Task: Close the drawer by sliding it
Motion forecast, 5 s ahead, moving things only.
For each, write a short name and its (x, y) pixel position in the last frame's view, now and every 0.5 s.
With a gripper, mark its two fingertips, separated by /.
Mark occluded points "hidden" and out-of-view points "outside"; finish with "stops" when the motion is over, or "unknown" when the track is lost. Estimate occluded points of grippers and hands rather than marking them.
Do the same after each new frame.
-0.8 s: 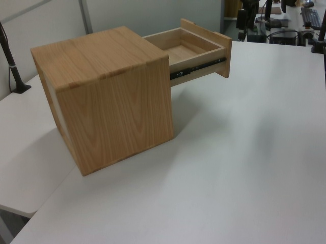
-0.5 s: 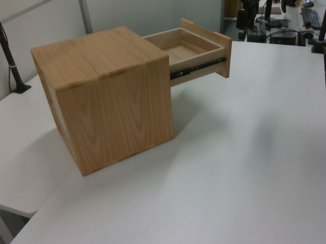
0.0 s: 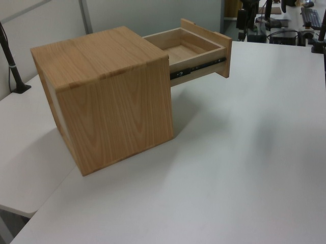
wooden drawer: (185, 54) (185, 54) (185, 54) (185, 54) (185, 54) (185, 54) (185, 54) (185, 54) (184, 54) (175, 57) (157, 62)
gripper: (250, 29)/(242, 39) (250, 29)/(242, 39) (250, 29)/(242, 39) (250, 29)/(242, 39) (250, 29)/(242, 39) (250, 24)/(249, 34) (241, 21)/(238, 30) (227, 34)/(225, 36) (211, 39)/(211, 39) (202, 41)/(202, 41) (183, 47)/(183, 47)

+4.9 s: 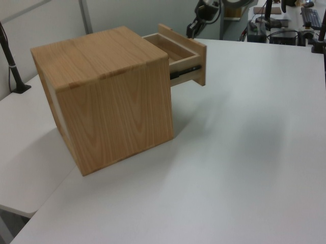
wooden drawer: (161, 60) (141, 66) hidden hidden hidden hidden hidden hidden hidden hidden hidden
gripper: (187, 45)/(187, 45) (172, 49)/(172, 49) (157, 50)/(157, 50) (155, 51)/(155, 51) (155, 51)/(155, 51) (154, 51)/(154, 51) (156, 50)/(156, 50) (189, 45)/(189, 45) (230, 35)/(230, 35) (243, 41)/(243, 41) (241, 37)/(240, 39)

